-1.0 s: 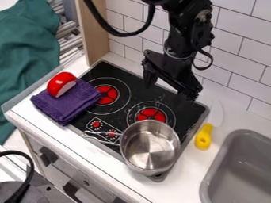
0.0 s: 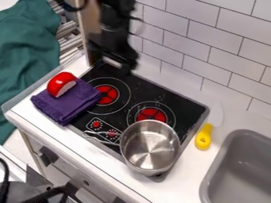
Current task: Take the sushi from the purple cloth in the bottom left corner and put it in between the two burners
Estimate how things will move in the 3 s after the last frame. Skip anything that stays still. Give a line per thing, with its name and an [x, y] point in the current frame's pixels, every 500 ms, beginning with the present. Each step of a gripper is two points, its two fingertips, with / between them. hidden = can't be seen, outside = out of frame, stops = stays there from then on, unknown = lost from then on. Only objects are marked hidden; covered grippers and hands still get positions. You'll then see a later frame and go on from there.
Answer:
red and white sushi: [62, 84] [62, 84] [60, 84] [74, 84] [98, 85] [123, 86] [138, 87]
black robot gripper: [93, 64]/[123, 78] [59, 69]/[87, 78] [49, 78]/[73, 87] [65, 81]/[87, 89] [90, 82]/[111, 91] [115, 83]/[134, 92] [130, 83]/[149, 93]

